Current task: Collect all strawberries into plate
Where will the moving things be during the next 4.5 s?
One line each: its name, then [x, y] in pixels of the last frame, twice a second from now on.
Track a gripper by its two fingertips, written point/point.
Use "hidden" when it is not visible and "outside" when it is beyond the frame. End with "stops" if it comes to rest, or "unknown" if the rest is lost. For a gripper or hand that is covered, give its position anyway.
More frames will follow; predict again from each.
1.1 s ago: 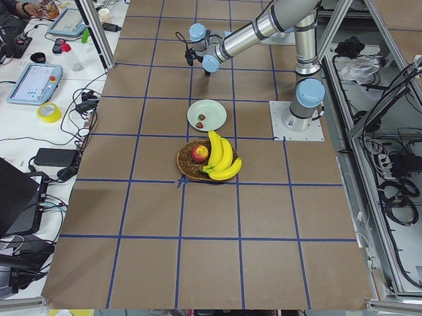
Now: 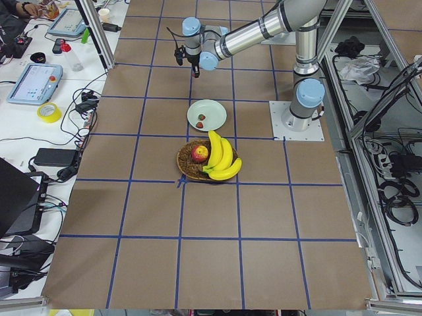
red strawberry: [196, 76] [193, 98] [199, 107] [207, 107] [213, 106] stops
robot's left gripper: [195, 80]/[194, 76] [195, 104]/[194, 100] [200, 110]/[200, 105] [199, 110]/[197, 98] [192, 93]/[191, 79] [195, 76]/[194, 61] [199, 61]/[198, 47] [202, 59]/[202, 46] stops

